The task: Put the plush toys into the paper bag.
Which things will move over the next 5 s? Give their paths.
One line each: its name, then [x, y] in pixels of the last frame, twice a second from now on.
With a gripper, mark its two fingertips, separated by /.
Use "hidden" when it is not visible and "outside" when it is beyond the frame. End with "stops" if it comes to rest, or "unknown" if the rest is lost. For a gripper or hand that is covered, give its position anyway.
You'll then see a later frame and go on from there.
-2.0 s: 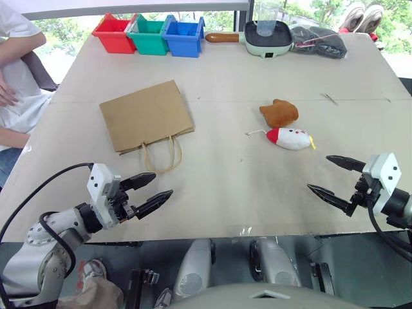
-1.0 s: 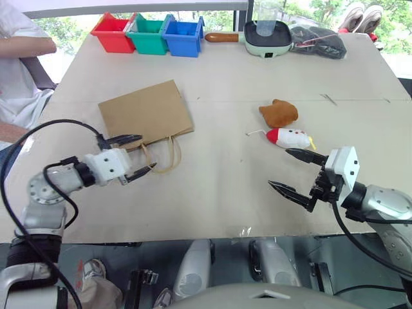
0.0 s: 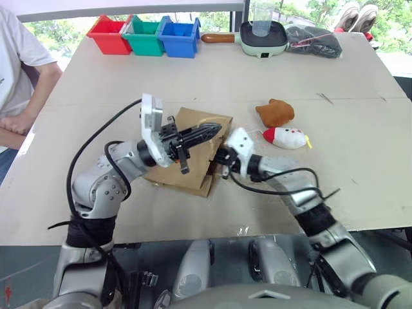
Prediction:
brown paper bag: [188, 152] [182, 138] [181, 130] [179, 130] [181, 130] [183, 129] [185, 129] [185, 132] [186, 134] [181, 135] [176, 136]
white and red plush toy: [285, 137] [283, 137] [283, 137] [283, 136] [271, 133] [259, 129] [220, 127] [206, 134] [195, 139] hidden hidden
brown plush toy: [276, 113] [273, 113] [273, 113] [275, 113] [274, 112] [274, 112] [273, 112] [273, 112] [273, 114] [240, 127] [207, 141]
left gripper: [220, 126]/[221, 127] [196, 64]/[197, 66] [177, 57]/[178, 60] [176, 78]/[177, 80] [181, 80]/[182, 82] [186, 83]/[188, 84] [193, 80]/[195, 82] [191, 82]/[193, 83] [188, 81]/[190, 83] [197, 84]/[198, 86] [205, 88]/[207, 89]
right gripper: [199, 149]/[197, 153] [189, 136]/[183, 145] [196, 130]/[184, 143] [220, 121]/[205, 137] [237, 120]/[227, 136] [254, 119]/[250, 134] [238, 113]/[234, 127] [255, 108]/[248, 121] [271, 108]/[267, 120] [235, 121]/[232, 132] [200, 134]/[198, 144]

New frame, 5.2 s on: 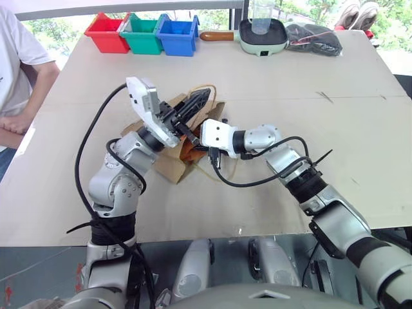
brown paper bag: [174, 136] [172, 136] [170, 144] [167, 146] [204, 138] [218, 134] [215, 126] [211, 117] [223, 116] [243, 122] [264, 129]
brown plush toy: [194, 146] [194, 143] [196, 146] [195, 151] [223, 131] [233, 119] [225, 113] [215, 106] [222, 111] [239, 120] [258, 127]
left gripper: [209, 89]/[210, 91] [206, 92]/[208, 94] [200, 94]/[203, 97] [201, 91]/[203, 93] [205, 65]/[208, 68] [197, 89]/[200, 92] [178, 82]/[182, 84] [158, 63]/[162, 66] [159, 68]/[162, 71] [173, 100]/[180, 109] [197, 132]/[208, 147]
right gripper: [185, 139]/[184, 149] [189, 137]/[187, 150] [194, 141]/[195, 161] [213, 140]/[212, 165] [262, 141]/[249, 152] [267, 132]/[263, 134] [256, 93]/[253, 95] [242, 48]/[240, 51] [237, 41]/[234, 44] [269, 94]/[263, 107] [292, 128]/[282, 145]

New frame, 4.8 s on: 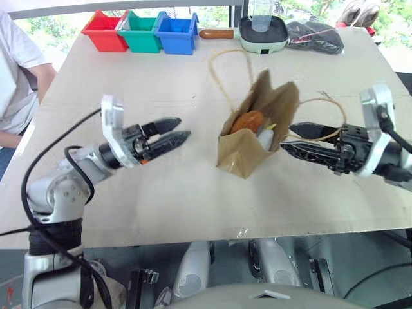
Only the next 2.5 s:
brown paper bag: [255, 126] [262, 129] [253, 125] [252, 125] [248, 124] [245, 116]
brown plush toy: [248, 126] [257, 126] [247, 123] [246, 122] hidden hidden
left gripper: [181, 120]/[191, 133] [208, 136]/[219, 154] [217, 133]/[228, 154] [222, 132]/[232, 151] [215, 129]/[221, 138] [206, 118]/[210, 120]
right gripper: [289, 127]/[280, 145] [299, 125]/[287, 143] [288, 132]/[279, 145] [267, 151]/[263, 158] [279, 150]/[272, 162] [308, 147]/[288, 171]

